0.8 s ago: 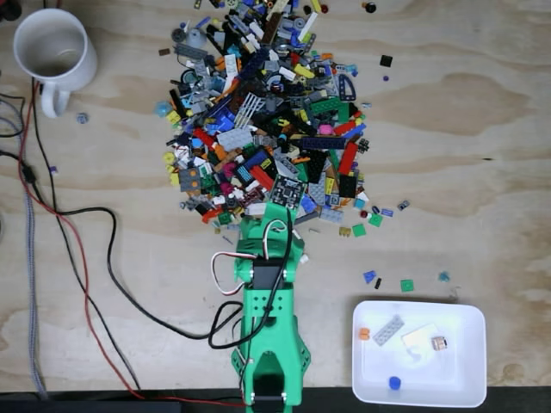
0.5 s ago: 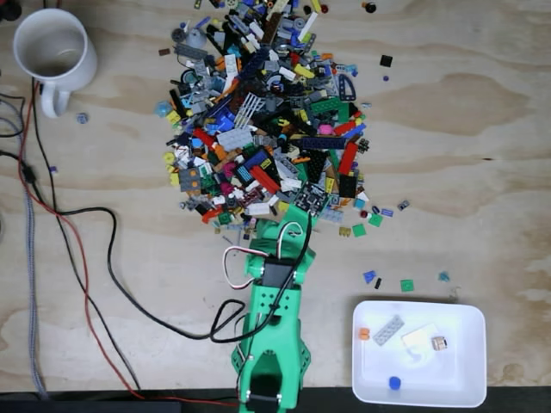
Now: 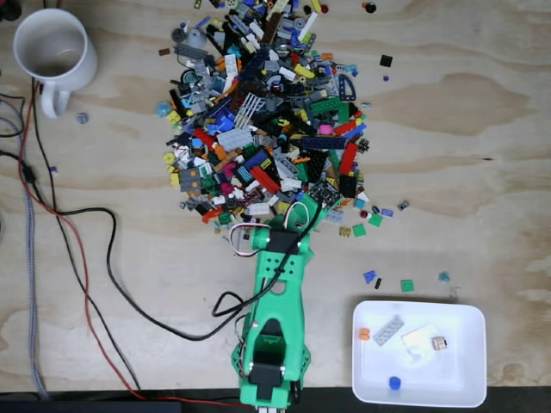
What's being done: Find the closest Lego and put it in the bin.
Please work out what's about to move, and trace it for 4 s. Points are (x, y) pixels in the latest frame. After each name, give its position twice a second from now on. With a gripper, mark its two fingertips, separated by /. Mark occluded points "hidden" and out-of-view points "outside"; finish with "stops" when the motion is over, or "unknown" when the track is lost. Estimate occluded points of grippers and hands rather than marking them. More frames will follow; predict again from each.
gripper: (287, 251)/(275, 231) (278, 254)/(272, 237) (279, 256)/(275, 244) (272, 259)/(267, 247) (272, 256)/(268, 249) (291, 236)/(287, 229) (374, 256)/(372, 248) (414, 342)/(414, 332) (403, 290)/(398, 268)

